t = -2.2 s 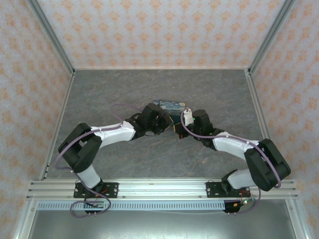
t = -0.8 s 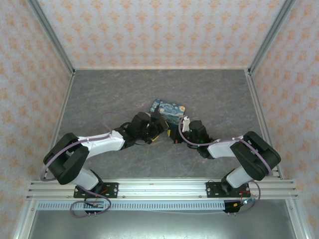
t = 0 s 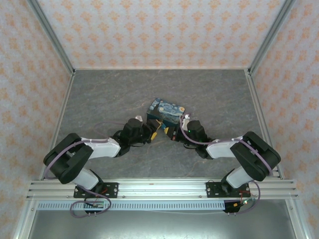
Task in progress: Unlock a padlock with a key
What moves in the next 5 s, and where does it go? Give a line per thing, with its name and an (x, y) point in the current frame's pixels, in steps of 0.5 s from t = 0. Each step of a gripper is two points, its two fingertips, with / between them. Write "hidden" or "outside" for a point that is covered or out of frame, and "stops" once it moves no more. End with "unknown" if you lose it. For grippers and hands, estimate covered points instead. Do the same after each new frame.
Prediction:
blue Starry Night tin box: (166, 113) (166, 113) (166, 114) (165, 116) (164, 118) (164, 119) (164, 118) stops
robot's left gripper: (157, 132)/(161, 124) (163, 127)/(165, 122) (164, 126)/(165, 125) (164, 129)/(165, 127) (162, 128)/(162, 127) (160, 130)/(161, 129) (163, 128)/(163, 127) stops
robot's right gripper: (164, 130)/(164, 130) (164, 129)/(164, 129) (164, 129)/(165, 129) (168, 126)/(175, 125) (179, 125)/(192, 117) (178, 133)/(187, 119) (173, 139)/(177, 125) (168, 136)/(170, 130) (166, 134)/(167, 129) (164, 135)/(165, 130) (163, 132)/(163, 131)

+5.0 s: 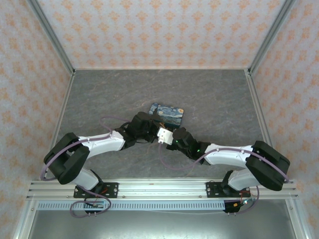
blue Starry Night tin box: (166, 117) (166, 116) (165, 115) (164, 114) (165, 115) (165, 116) (165, 116) (164, 117) (164, 117) (162, 116) (158, 117)
robot's left gripper: (163, 129)/(164, 128) (163, 129)/(164, 128) (162, 127)/(162, 126) (162, 128)/(163, 127) (164, 131)/(165, 129) (159, 134)/(164, 126) (142, 130)/(149, 120) (138, 119)/(148, 111) (144, 116)/(155, 111) (143, 118)/(153, 113) (139, 125)/(149, 120)
robot's right gripper: (163, 132)/(163, 131) (163, 131)/(163, 131) (162, 129)/(162, 129) (162, 130)/(163, 129) (163, 132)/(163, 132) (164, 133)/(165, 133) (163, 134)/(164, 134) (163, 135)/(164, 135) (163, 133)/(170, 132) (163, 129)/(171, 128) (165, 125)/(172, 123)

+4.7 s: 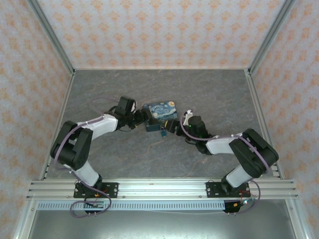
blue Starry Night tin box: (160, 116) (157, 118) (155, 119) (155, 119) (156, 119) (156, 119) (155, 119) (153, 119) stops
small teal padlock: (163, 132) (163, 133) (162, 133) hidden hidden hidden (163, 132) (163, 131) (164, 127) (167, 125) (170, 128)
robot's left gripper: (141, 122)/(151, 116) (138, 127)/(148, 121) (138, 127)/(147, 121) (138, 128)/(147, 121) (138, 127)/(147, 121) (138, 128)/(147, 121) (137, 128)/(147, 122) (137, 129)/(146, 123) (137, 130)/(146, 123) (136, 130)/(146, 123) (132, 129)/(145, 122)
robot's right gripper: (164, 124)/(172, 123) (164, 130)/(172, 126) (158, 137)/(167, 132) (156, 139)/(163, 134) (159, 139)/(162, 136) (163, 138)/(163, 138) (164, 137)/(164, 137) (162, 136)/(162, 136) (163, 130)/(163, 130) (166, 128)/(166, 128) (171, 132)/(171, 132)

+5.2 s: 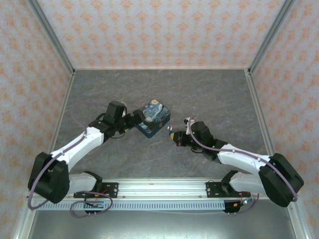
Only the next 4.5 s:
small teal padlock: (170, 131) (170, 144) (171, 148) stops
robot's left gripper: (129, 124)/(143, 117) (120, 127)/(134, 121) (116, 129)/(131, 123) (107, 127)/(123, 120) (88, 122)/(107, 115) (86, 120)/(106, 116) (87, 117)/(106, 113) (89, 116)/(107, 112) (91, 112)/(109, 109) (94, 110)/(112, 108)
robot's right gripper: (171, 135)/(171, 135) (171, 148)/(171, 148) (171, 151)/(173, 150) (173, 142)/(182, 138) (191, 122)/(208, 120) (215, 113)/(234, 116) (215, 114)/(232, 116) (216, 110)/(233, 111) stops

